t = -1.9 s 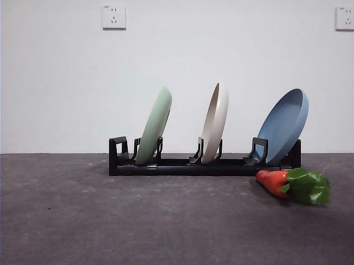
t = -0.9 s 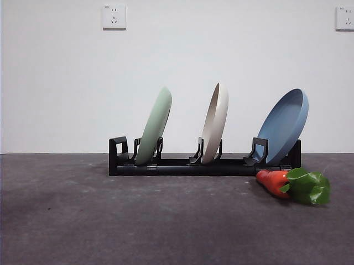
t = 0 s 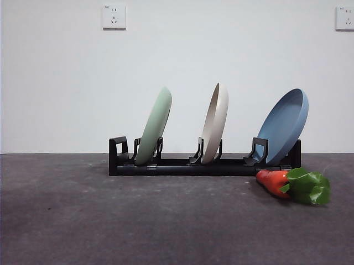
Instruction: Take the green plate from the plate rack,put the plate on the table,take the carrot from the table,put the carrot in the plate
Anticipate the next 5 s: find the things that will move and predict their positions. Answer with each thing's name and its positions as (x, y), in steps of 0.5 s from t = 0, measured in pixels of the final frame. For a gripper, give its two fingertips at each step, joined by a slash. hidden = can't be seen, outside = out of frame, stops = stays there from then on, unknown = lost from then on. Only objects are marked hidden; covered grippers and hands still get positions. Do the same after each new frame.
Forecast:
green plate: (154, 126) (154, 126) (154, 126) (154, 126) (154, 126) (154, 126) (154, 126) (154, 126) (155, 124) (159, 97) (151, 55)
left gripper: outside outside outside (108, 39)/(139, 12) (128, 61)/(159, 45) (143, 88)/(175, 80) (153, 103)/(177, 98) (162, 105)/(170, 105) (165, 102)/(169, 103) (167, 70)/(171, 70) (160, 25)/(164, 25)

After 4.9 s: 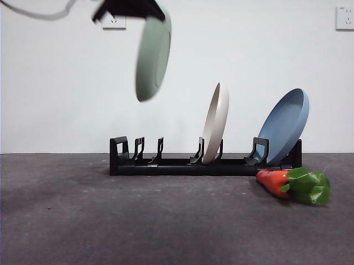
green plate: (154, 53) (145, 59) (139, 84) (148, 164) (154, 194) stops
orange carrot with green leaves: (294, 185) (294, 185) (294, 185) (294, 185) (294, 185) (294, 185) (294, 185) (294, 185) (295, 186) (284, 163) (187, 166)
left gripper: (161, 19)/(165, 19) (158, 41)/(161, 38) (155, 81)/(158, 77) (156, 177)/(158, 173) (158, 213)/(160, 205) (145, 211)/(187, 191) (159, 44)/(193, 38) outside outside outside outside
right gripper: outside outside outside outside outside outside (283, 93)/(335, 120) (261, 158)/(314, 166) (265, 188)/(298, 180) (261, 169)/(288, 161) (161, 168)/(190, 160)

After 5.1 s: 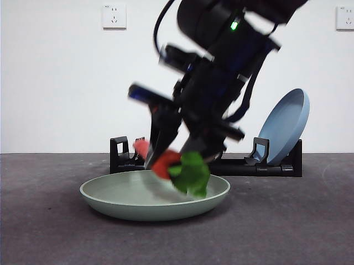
orange carrot with green leaves: (174, 167) (174, 180) (174, 189) stops
right gripper: (147, 168)/(176, 161) (140, 136)/(185, 145) (177, 77)/(236, 108) (245, 15)/(310, 62) outside outside outside outside outside outside outside

